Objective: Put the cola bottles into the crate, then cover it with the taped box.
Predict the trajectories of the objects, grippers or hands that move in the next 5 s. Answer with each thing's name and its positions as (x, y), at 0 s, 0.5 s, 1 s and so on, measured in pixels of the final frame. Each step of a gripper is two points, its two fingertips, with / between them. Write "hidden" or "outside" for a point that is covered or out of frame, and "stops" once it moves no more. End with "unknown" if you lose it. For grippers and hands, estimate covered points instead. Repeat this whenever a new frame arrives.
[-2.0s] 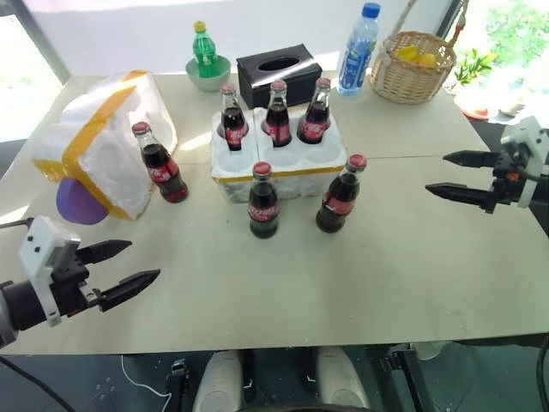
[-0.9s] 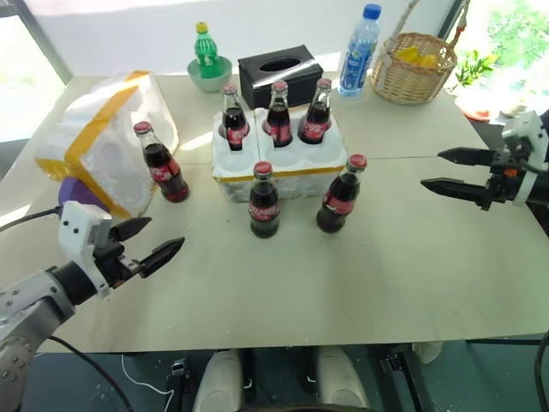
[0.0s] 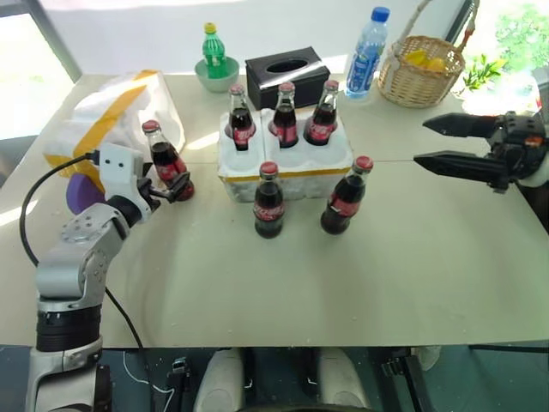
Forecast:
glass cola bottle: (169, 165) (172, 165) (216, 147) (268, 125) (295, 140) (293, 142) (296, 142) stops
glass cola bottle: (269, 203) (269, 203) (269, 203) (269, 202) (269, 202) (270, 201) (275, 201) (275, 200) (249, 174) (235, 112) (241, 115)
left gripper: (156, 161)/(190, 173) (167, 161)/(199, 171) (219, 151)/(236, 161) (276, 135)/(286, 149) (297, 136)/(305, 165) (264, 143)/(272, 176) (260, 177)/(265, 210) (284, 192)/(291, 217) (264, 172)/(273, 195) (251, 113)/(261, 129) (255, 115)/(265, 133)
right gripper: (422, 124)/(413, 159) (412, 124)/(402, 158) (421, 138)/(406, 169) (433, 152)/(412, 182) (443, 156)/(416, 184) (420, 144)/(398, 173) (410, 142)/(389, 171) (411, 147)/(389, 174) (407, 156)/(394, 190) (400, 159)/(388, 195) (400, 157)/(385, 192)

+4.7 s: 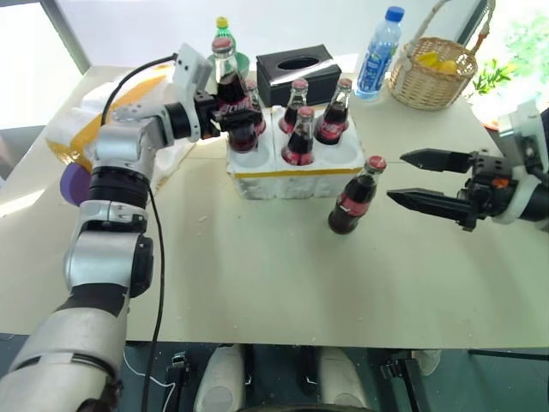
glass cola bottle: (299, 142) (299, 142) (298, 142) (295, 142) (292, 142) stops
glass cola bottle: (234, 100) (245, 126) (250, 142) (247, 143) (244, 144) (242, 144) stops
glass cola bottle: (355, 199) (355, 199) (354, 199) (351, 197) (348, 196) (349, 160) (338, 123) (325, 140) (330, 138) stops
white foam box with yellow tape: (121, 136) (121, 136) (120, 136) (117, 137) (115, 138) (111, 139) (106, 141) (104, 142) (106, 142) (111, 124) (116, 106)
left gripper: (250, 100)/(261, 115) (257, 125)/(268, 145) (254, 145)/(265, 170) (236, 159)/(247, 188) (217, 173)/(229, 207) (215, 164)/(230, 199) (203, 160)/(220, 193) (125, 171)/(150, 200) (3, 187)/(40, 206) (41, 169)/(63, 184) (79, 150)/(87, 161)
right gripper: (400, 157)/(387, 193) (400, 158)/(384, 192) (391, 162)/(372, 192) (367, 173)/(347, 195) (342, 184)/(321, 198) (338, 154)/(320, 164) (331, 118)/(313, 132) (350, 126)/(330, 150) (382, 131)/(367, 165) (388, 130)/(375, 166) (395, 130)/(383, 167)

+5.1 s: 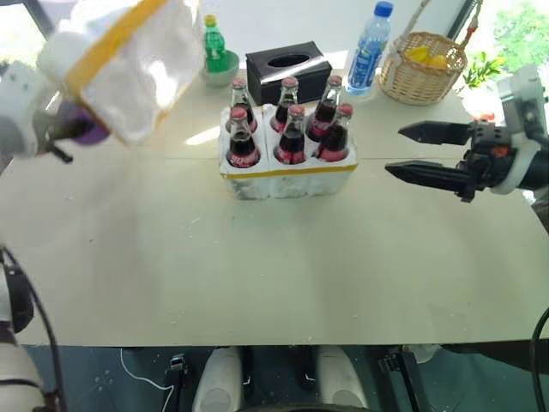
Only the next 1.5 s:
white foam box with yellow tape: (123, 58) (187, 80) (251, 101) (290, 113)
left gripper: (88, 114)/(95, 124) (130, 116)/(134, 136) (172, 118)/(172, 147) (181, 108)/(190, 148)
right gripper: (398, 131)/(385, 167) (404, 138)/(388, 170) (409, 144)/(392, 174) (415, 148)/(395, 177)

